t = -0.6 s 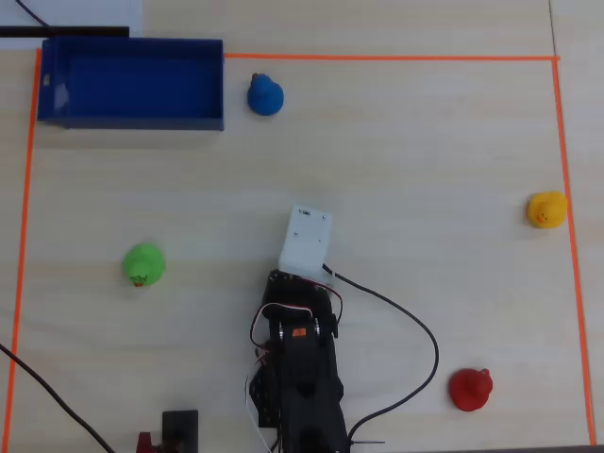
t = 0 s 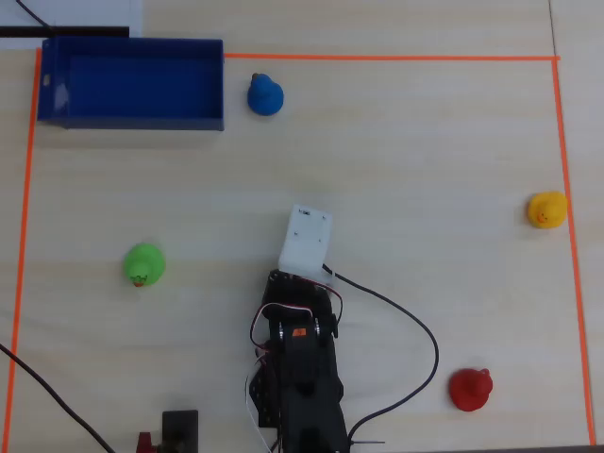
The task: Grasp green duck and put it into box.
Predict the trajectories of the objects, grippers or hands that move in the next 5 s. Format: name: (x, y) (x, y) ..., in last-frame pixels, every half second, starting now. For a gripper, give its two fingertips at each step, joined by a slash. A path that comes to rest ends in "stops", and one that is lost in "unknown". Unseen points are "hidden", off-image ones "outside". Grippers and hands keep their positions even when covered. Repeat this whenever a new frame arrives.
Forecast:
gripper: (292, 279)/(286, 277) (292, 279)/(286, 277) (292, 279)/(286, 277) (292, 279)/(286, 277) (292, 279)/(286, 277) (292, 279)/(286, 277) (292, 279)/(286, 277) (290, 279)/(284, 277) (272, 256)/(243, 250) (210, 238)/(155, 230) (175, 273)/(118, 267)

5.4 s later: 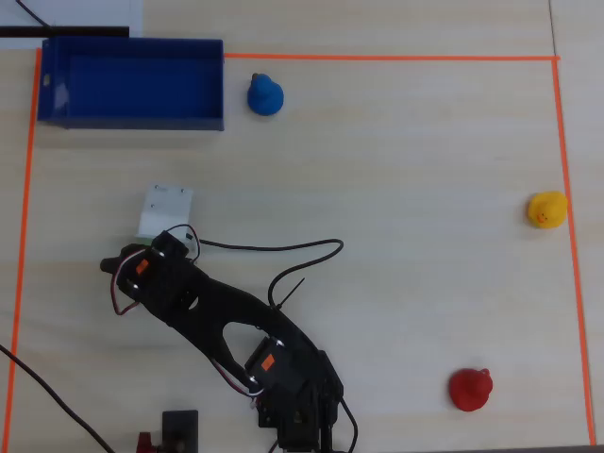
green duck: (144, 264) (144, 264) (144, 263) (161, 238) (211, 129) (150, 102) (165, 87) stops
gripper: (168, 273)/(112, 266) (165, 275)/(111, 268) (162, 275)/(151, 273) (167, 265)/(156, 263) (218, 136)/(211, 127) (143, 119)/(133, 114) (157, 94)/(147, 88) (161, 101)/(154, 97) (168, 96)/(130, 69) (202, 114)/(202, 114) (278, 222)/(278, 222)

